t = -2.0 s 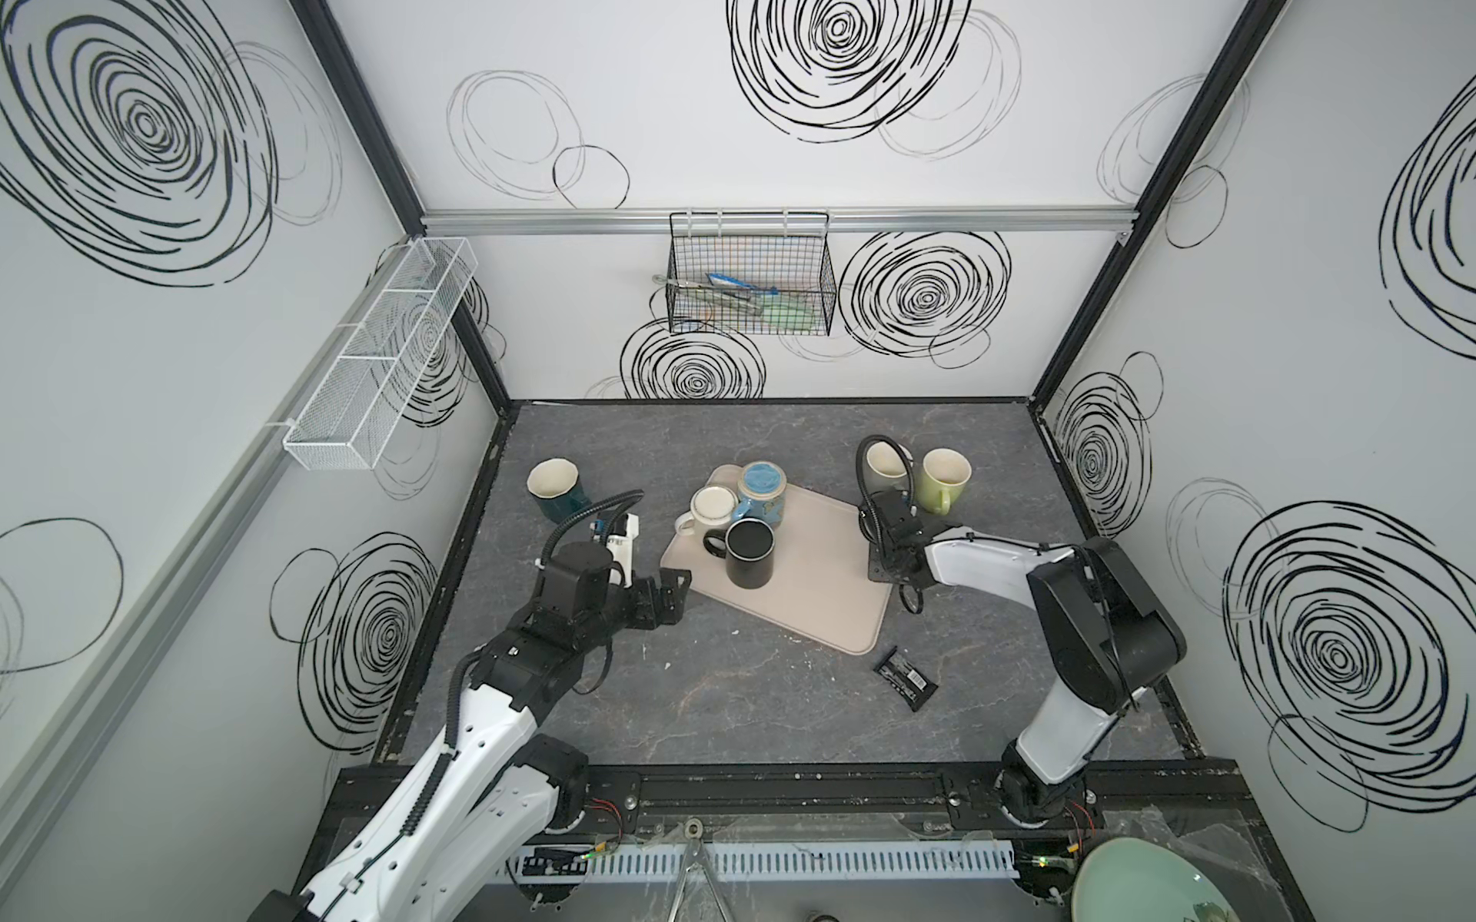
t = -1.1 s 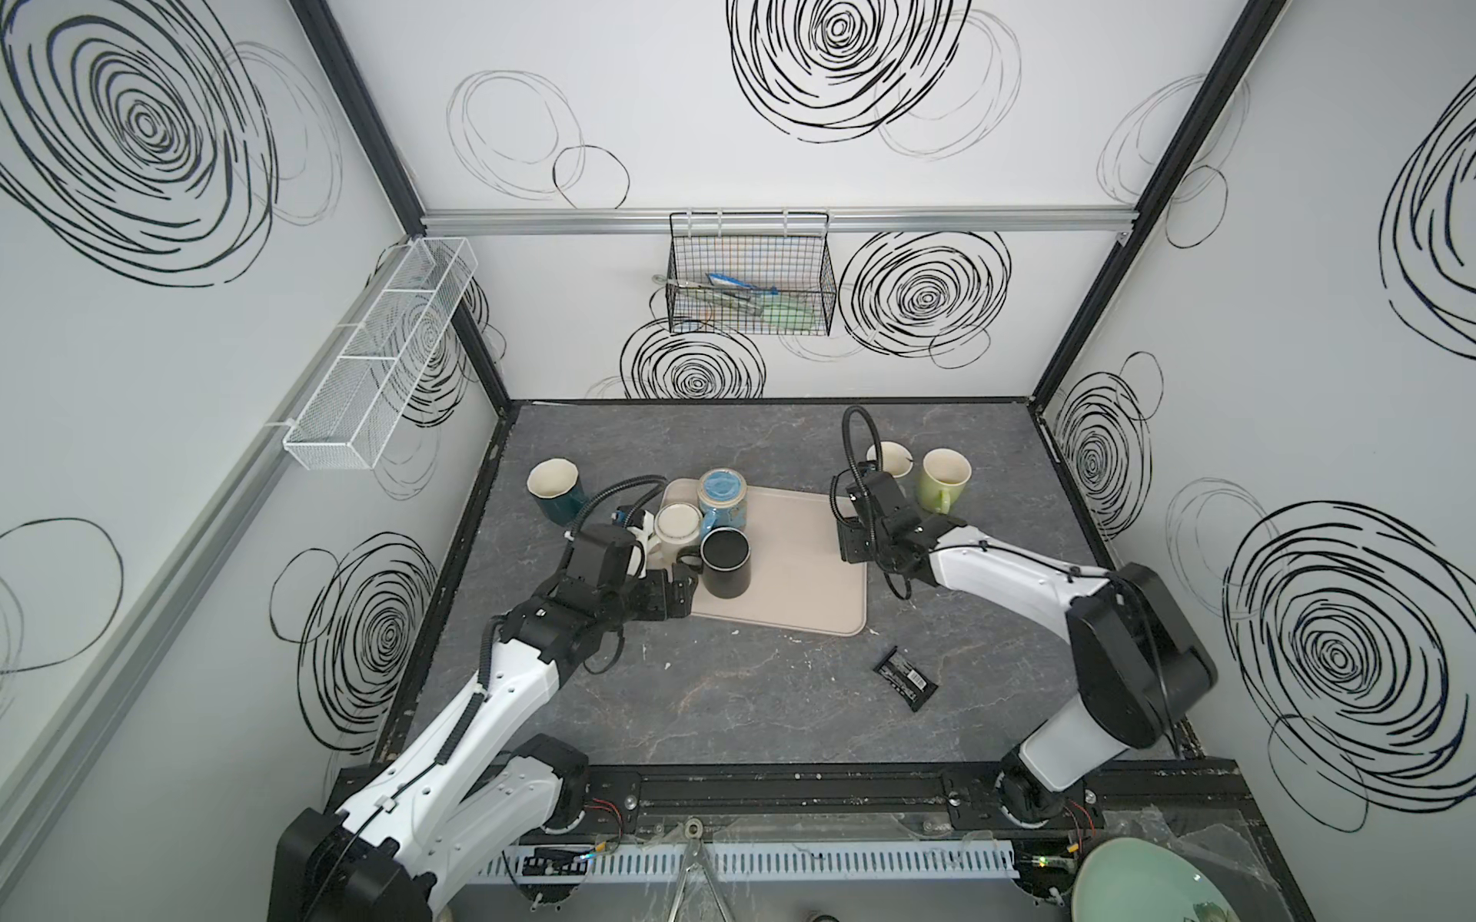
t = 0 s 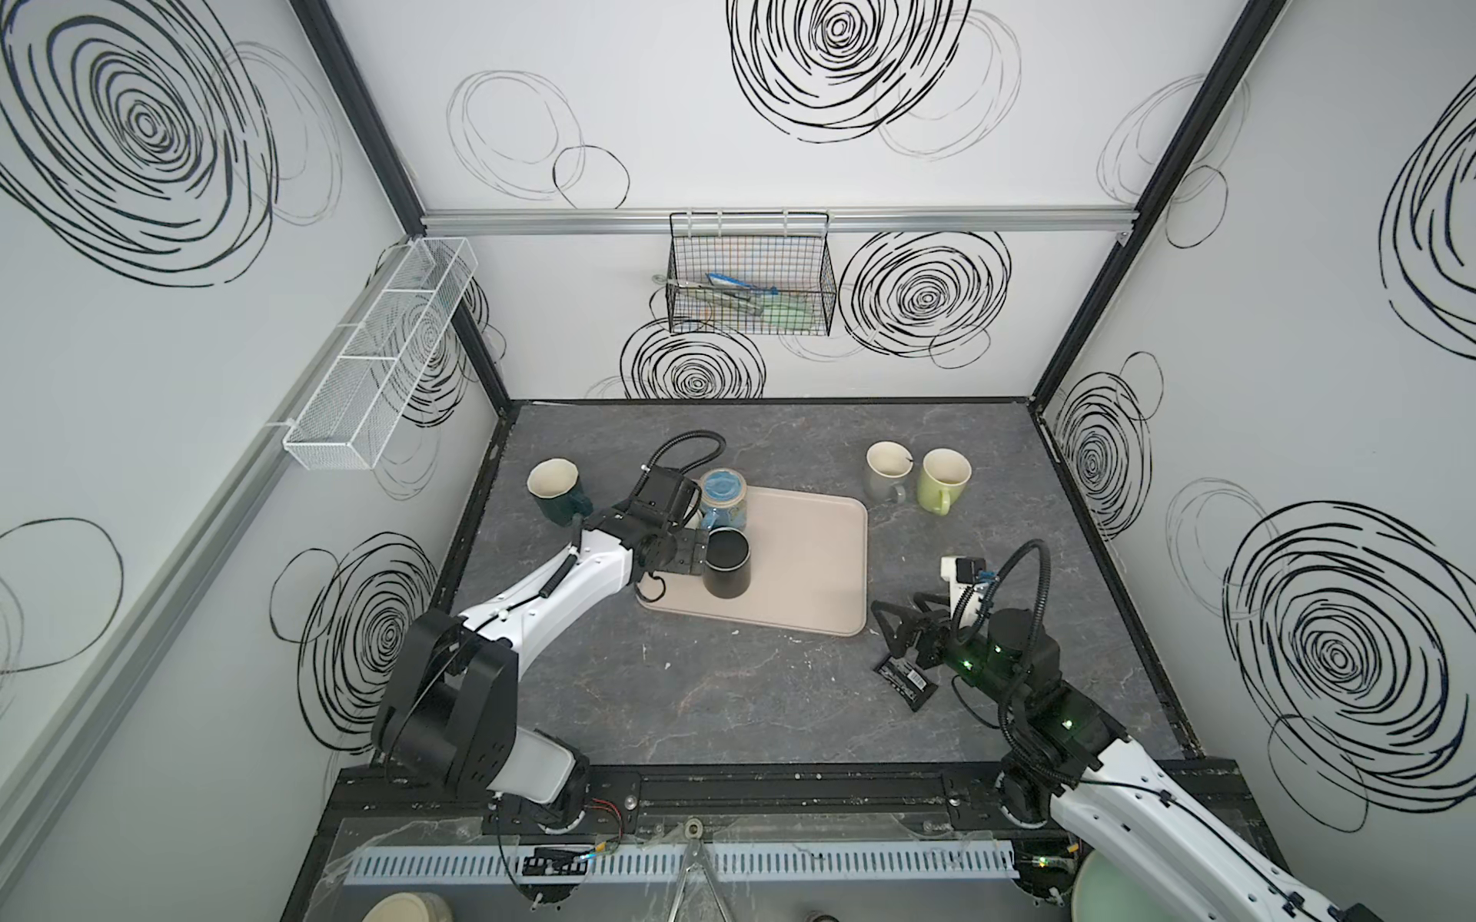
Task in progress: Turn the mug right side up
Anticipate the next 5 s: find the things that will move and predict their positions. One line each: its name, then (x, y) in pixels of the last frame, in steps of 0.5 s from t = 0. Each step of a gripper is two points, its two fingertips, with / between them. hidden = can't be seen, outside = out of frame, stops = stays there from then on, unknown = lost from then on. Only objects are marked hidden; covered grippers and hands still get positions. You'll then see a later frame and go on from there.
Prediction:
black mug: (724, 562) (725, 562) (731, 561) (749, 556) (766, 551) stops
robot's left gripper: (640, 544)/(695, 552) (650, 551)/(703, 567) (698, 554)/(748, 581) (714, 556)/(762, 587) (751, 556)/(798, 589) (747, 544)/(798, 572) (702, 523)/(755, 540) (718, 535)/(768, 557) (743, 558)/(790, 583) (743, 557)/(782, 577) (750, 559)/(761, 565)

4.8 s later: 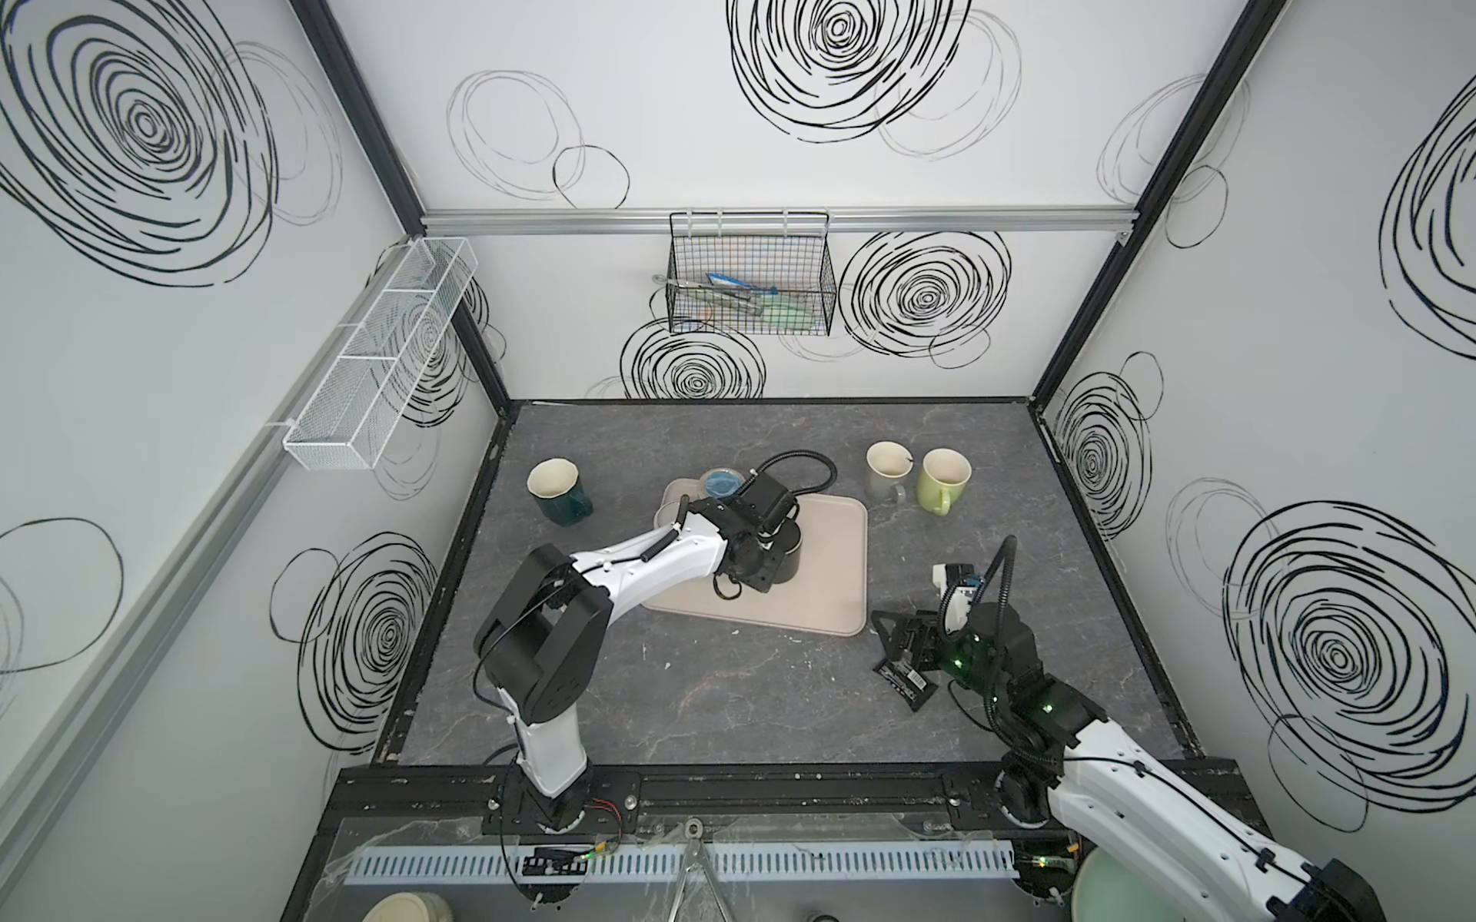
black mug: (775, 549) (770, 544) (770, 544) (775, 544) (777, 543) (793, 534) (823, 528) (837, 523) (837, 516) (844, 512) (852, 508)
robot's left gripper: (745, 562)/(767, 573) (752, 556)/(761, 561) (753, 553)/(762, 559) (753, 561)/(763, 564) (750, 568)/(760, 570) (773, 557)/(782, 558) (804, 554)/(812, 553) (815, 549)/(823, 548) (817, 544)/(824, 542) (820, 544)/(826, 542) (828, 538)/(834, 536)
robot's right gripper: (872, 615)/(917, 615) (873, 614)/(917, 614) (872, 618)/(914, 617) (868, 620)/(906, 618) (861, 620)/(892, 619) (859, 612)/(881, 613) (861, 599)/(875, 601) (857, 589)/(872, 592) (853, 575)/(867, 578) (853, 560)/(862, 561) (848, 552)/(855, 554)

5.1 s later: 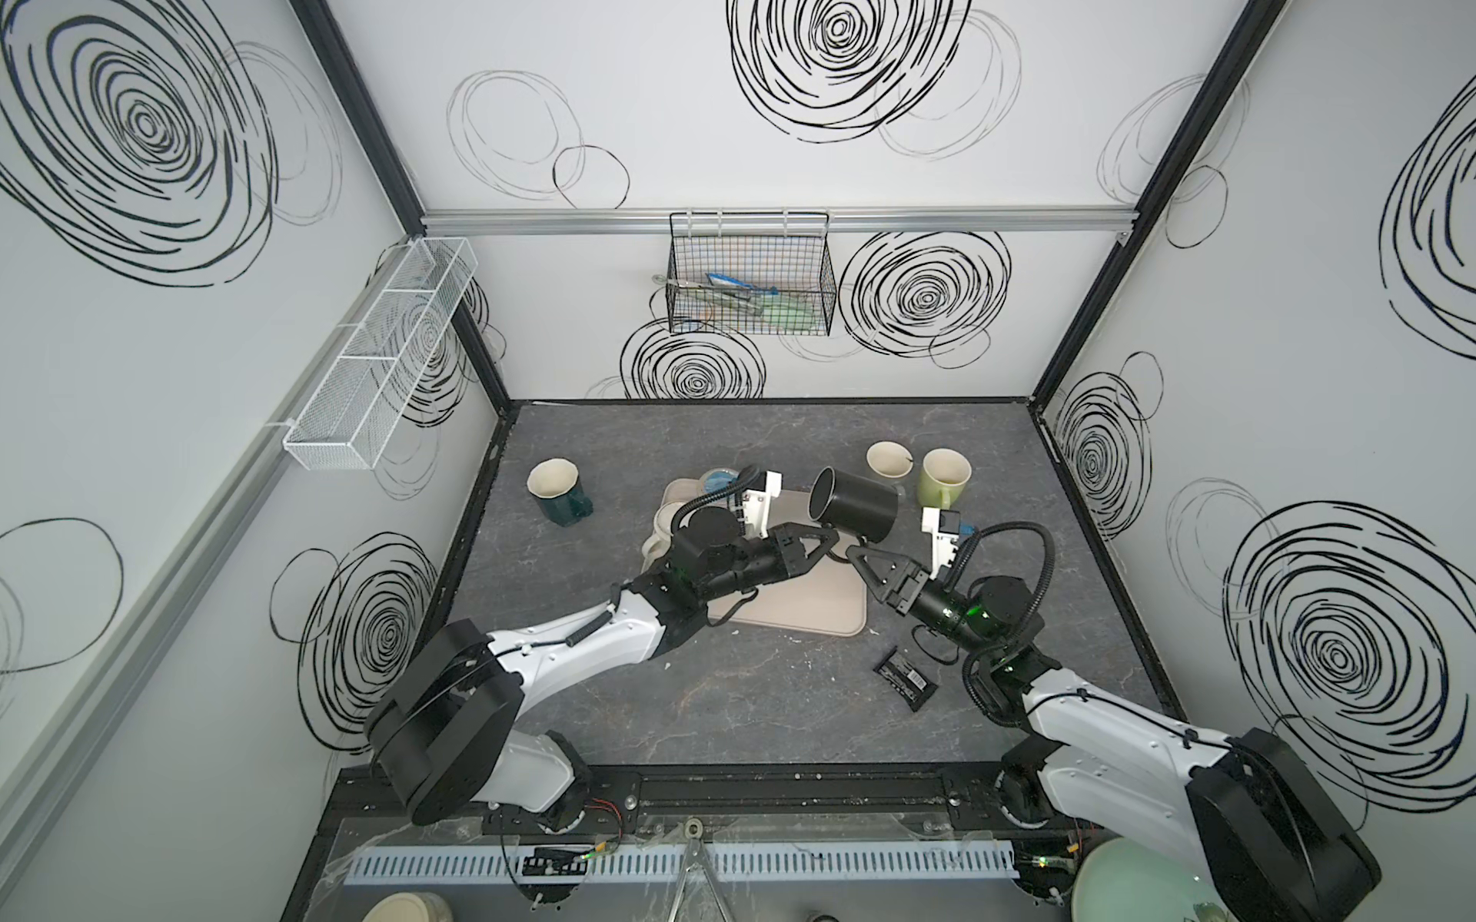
black mug: (853, 507) (853, 504) (853, 501) (846, 506) (847, 516) (861, 524) (903, 519) (954, 502) (987, 486) (1008, 483) (1024, 487)
robot's left gripper: (833, 538)/(838, 536) (845, 539)/(850, 538) (839, 540)/(844, 539) (826, 544)/(856, 541) (817, 540)/(850, 539) (804, 539)/(836, 538) (780, 552)/(812, 552) (758, 575)/(790, 580) (720, 579)/(757, 592) (691, 581)/(733, 592) (688, 583)/(730, 596)
robot's right gripper: (848, 550)/(854, 552) (854, 538)/(856, 538) (853, 531)/(854, 532) (846, 537)/(849, 539) (847, 546)/(850, 548) (859, 551)/(864, 553) (898, 550)/(905, 553) (952, 533)/(961, 538) (977, 510)/(986, 514) (1007, 498)/(1018, 502) (1016, 515)/(1026, 520)

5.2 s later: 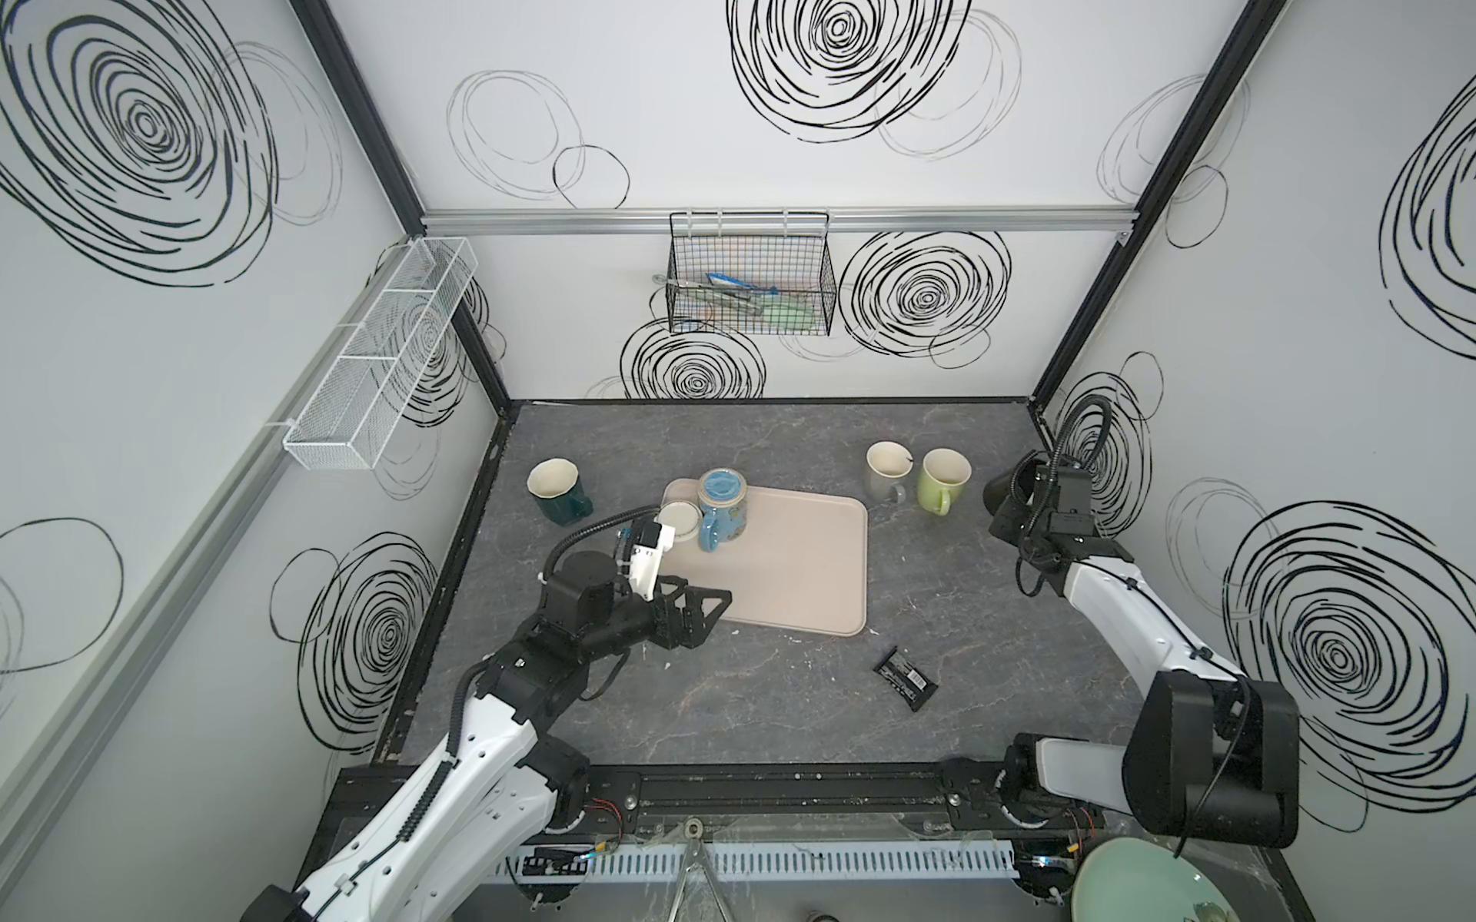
black mug: (1022, 489) (1006, 496) (998, 493) stops
robot's left gripper: (688, 584)/(730, 597) (689, 585)/(730, 599) (689, 586)/(731, 600) (689, 587)/(731, 600) (689, 587)/(731, 600) (681, 581)/(725, 593) (659, 584)/(706, 588) (639, 561)/(689, 562) (641, 564)/(690, 563) stops
robot's right gripper: (1012, 513)/(1022, 518) (999, 521)/(1009, 525) (987, 512)/(996, 516) (983, 508)/(994, 512) (977, 480)/(1017, 497) (922, 446)/(972, 461) (773, 513)/(820, 512) (711, 511)/(756, 509) (705, 512)/(748, 510) (719, 517)/(758, 515) (737, 526)/(763, 523)

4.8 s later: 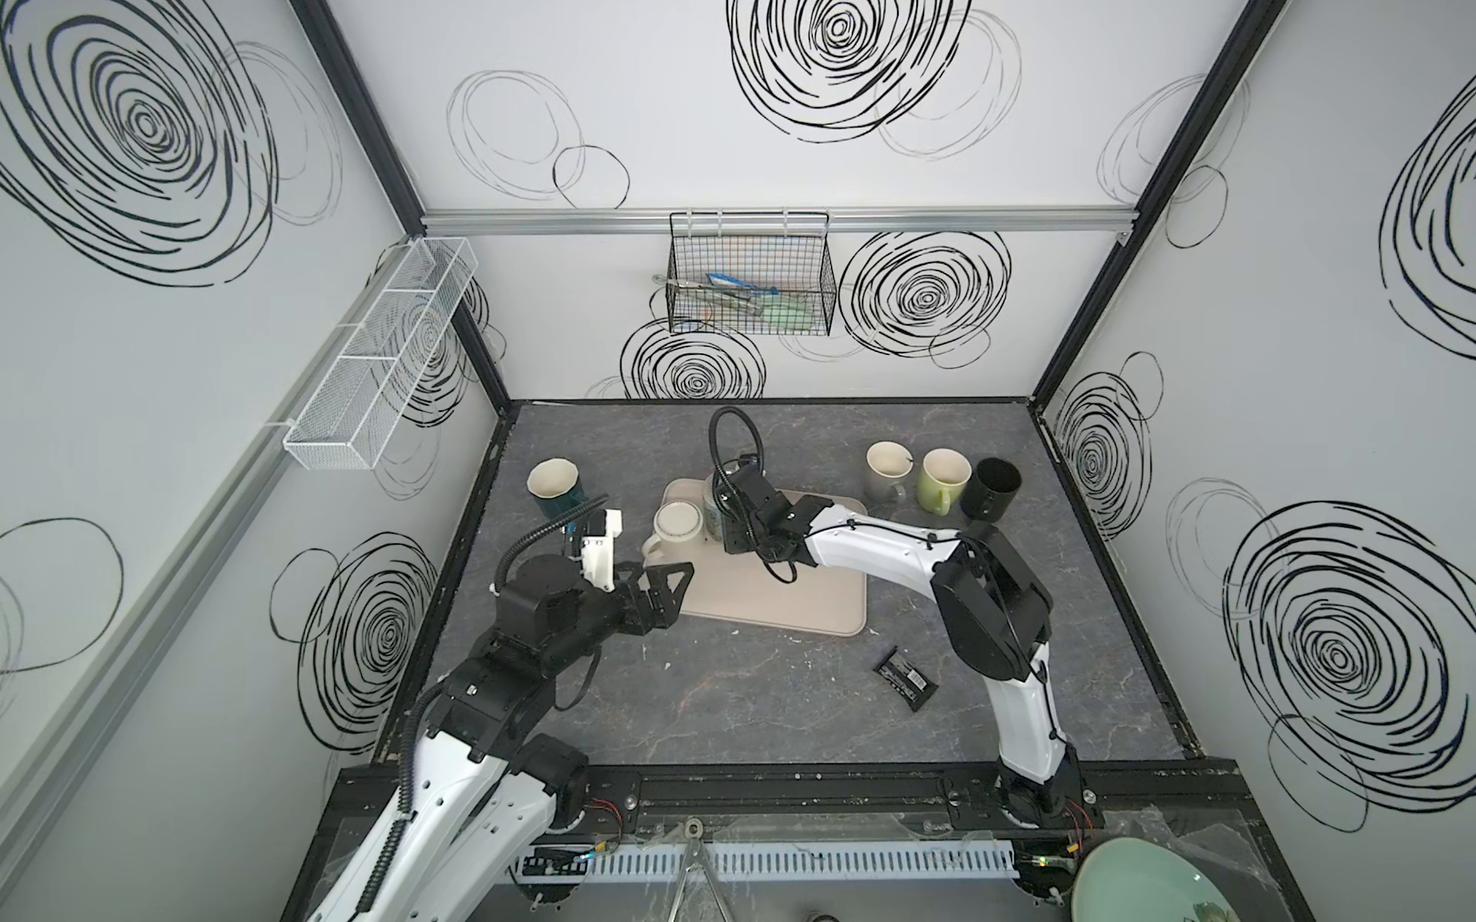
blue butterfly mug: (726, 505) (731, 509) (763, 512) (793, 529) (813, 543) stops
robot's right gripper: (730, 523)/(761, 520) (748, 529)/(769, 526) (780, 534)/(794, 532) (805, 552)/(819, 550) (824, 572)/(839, 571) (817, 570)/(839, 568) (811, 570)/(835, 568) (813, 567)/(834, 564) (824, 568)/(840, 566) (826, 568)/(837, 566) (817, 574)/(827, 573)

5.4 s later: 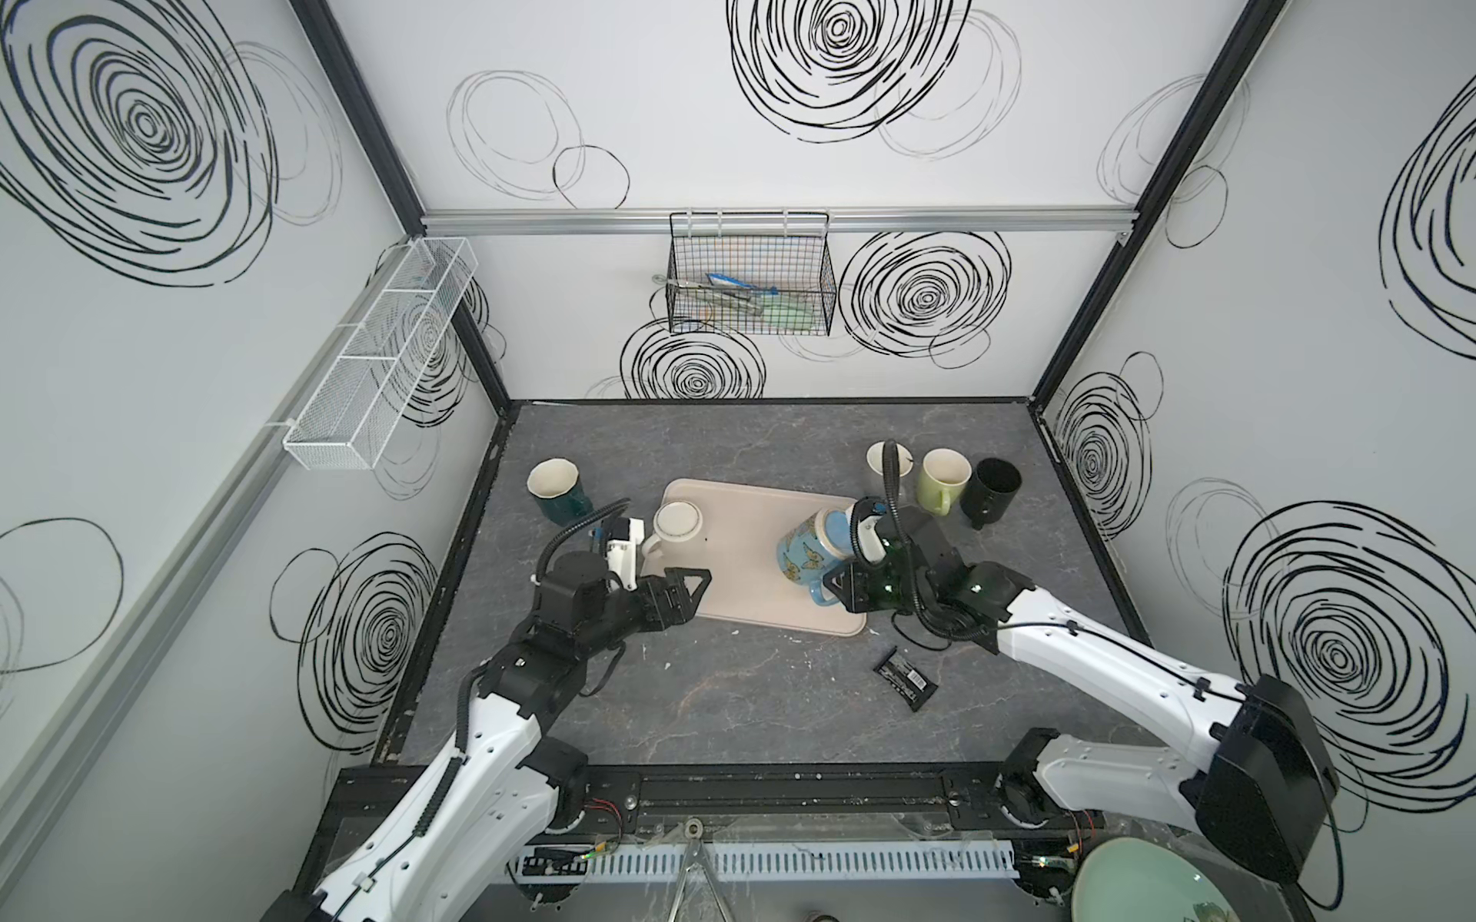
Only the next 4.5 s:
blue butterfly mug: (816, 549) (840, 535) (849, 529) (852, 524) (849, 519) (849, 519) (850, 519) (851, 515) (849, 509) (847, 503)
robot's left gripper: (668, 582)/(709, 576) (701, 586)/(742, 585) (721, 577)/(760, 576) (750, 583)/(788, 584) (765, 578)/(803, 578) (777, 563)/(814, 562) (782, 560)/(818, 558) (792, 548)/(823, 543) (798, 548)/(824, 541) (811, 546)/(824, 540)
robot's right gripper: (827, 578)/(836, 577) (845, 572)/(853, 572) (849, 563)/(856, 564) (851, 559)/(856, 560) (848, 555)/(852, 556) (846, 556)/(850, 557) (848, 553)/(851, 555) (848, 552)/(850, 554) (845, 547)/(846, 548) (844, 539)/(845, 541)

